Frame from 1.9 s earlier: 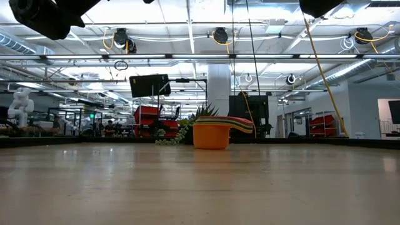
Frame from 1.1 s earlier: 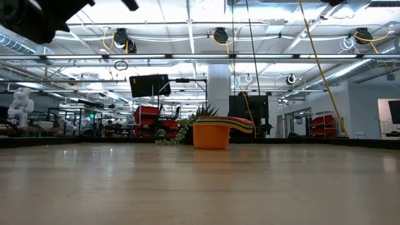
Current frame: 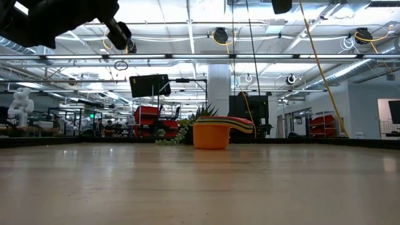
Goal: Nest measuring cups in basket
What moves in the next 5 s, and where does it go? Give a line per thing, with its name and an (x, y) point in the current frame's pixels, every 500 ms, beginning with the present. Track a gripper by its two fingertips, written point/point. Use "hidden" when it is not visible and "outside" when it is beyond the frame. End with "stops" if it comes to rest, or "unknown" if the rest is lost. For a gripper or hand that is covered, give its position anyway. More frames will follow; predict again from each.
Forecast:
blue measuring cup: hidden hidden hidden hidden hidden hidden (191, 21) (195, 35) (195, 42) (199, 68) (215, 76)
robot's left gripper: outside outside outside outside outside (135, 3)/outside (155, 34)/(151, 14) (150, 23)/(147, 5) (149, 33)/(148, 15) (149, 42)/(148, 26) (149, 45)/(148, 30)
robot's right gripper: outside outside outside outside outside outside outside (222, 15)/(222, 15) (219, 23)/(219, 23) (217, 47)/(217, 47) (231, 59)/(231, 59)

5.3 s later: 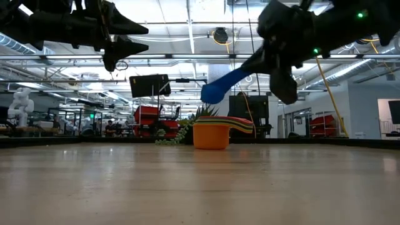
blue measuring cup: (224, 86) (223, 92) (221, 94) (220, 98) (220, 101) (219, 103) (218, 105) (218, 107) (220, 111) (222, 116) (223, 119)
robot's left gripper: (149, 48)/(148, 32) (148, 50)/(148, 35) (148, 50)/(148, 36) (148, 51)/(149, 37) (148, 52)/(148, 38) (148, 52)/(148, 38) (148, 52)/(148, 37) (148, 51)/(148, 36) (148, 49)/(148, 33) (149, 42)/(146, 24) (149, 40)/(146, 23)
robot's right gripper: (242, 69)/(242, 69) (244, 75)/(244, 75) (244, 79)/(244, 79) (237, 84)/(237, 84) (238, 85)/(238, 85) (235, 87)/(235, 85) (235, 95)/(235, 93) (236, 99)/(235, 91) (239, 106)/(238, 97) (244, 112)/(243, 103) (243, 106)/(243, 98)

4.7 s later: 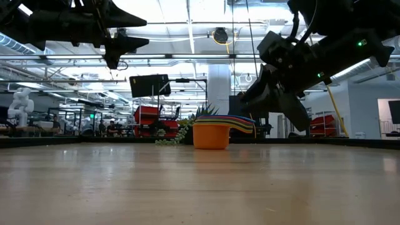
robot's right gripper: (242, 109)/(242, 101) (241, 89)/(245, 85) (236, 71)/(243, 75) (227, 70)/(241, 77) (229, 99)/(244, 104) (230, 102)/(246, 106) (232, 113)/(248, 117) (232, 128)/(249, 130) (231, 127)/(241, 129) stops

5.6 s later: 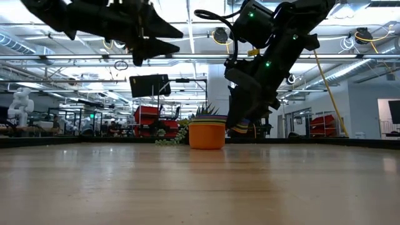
robot's left gripper: (179, 48)/(181, 35) (181, 66)/(187, 59) (187, 67)/(193, 60) (195, 84)/(201, 81) (196, 91)/(197, 90) (204, 105)/(204, 105) (203, 106)/(203, 106) (204, 106)/(204, 106) (214, 102)/(214, 102) (209, 107)/(208, 107) (206, 108)/(206, 108)
robot's right gripper: (229, 126)/(240, 128) (234, 96)/(242, 102) (260, 95)/(263, 93) (266, 101)/(256, 80) (261, 100)/(255, 80) (260, 109)/(253, 87) (242, 132)/(236, 103) (241, 114)/(238, 91) (248, 125)/(239, 100) (245, 124)/(237, 99) (250, 128)/(241, 102)

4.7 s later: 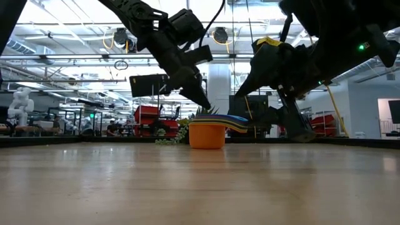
blue measuring cup: (217, 119) (217, 119) (217, 119) (217, 119) (217, 118) (214, 118) (212, 117) (210, 116) (208, 115) (206, 114) (203, 113)
stack of colourful measuring cups with orange base: (213, 131) (213, 131) (213, 131) (213, 131) (213, 131) (210, 131) (207, 131) (204, 130) (202, 130) (201, 129) (198, 129)
robot's left gripper: (209, 109)/(208, 109) (206, 98)/(206, 99) (200, 113)/(200, 113) (209, 113)/(209, 113) (204, 117)/(203, 118) (201, 119)/(201, 119) (199, 120)/(199, 120) (199, 120)/(199, 120) (198, 120)/(198, 120) (197, 121)/(197, 121) (196, 112)/(196, 113)
robot's right gripper: (246, 123)/(238, 98) (250, 131)/(240, 105) (249, 132)/(239, 107) (248, 132)/(239, 107) (248, 132)/(239, 107) (241, 137)/(234, 111) (237, 138)/(229, 114) (234, 135)/(227, 116) (228, 126)/(224, 114) (227, 124)/(223, 113) (224, 122)/(221, 111)

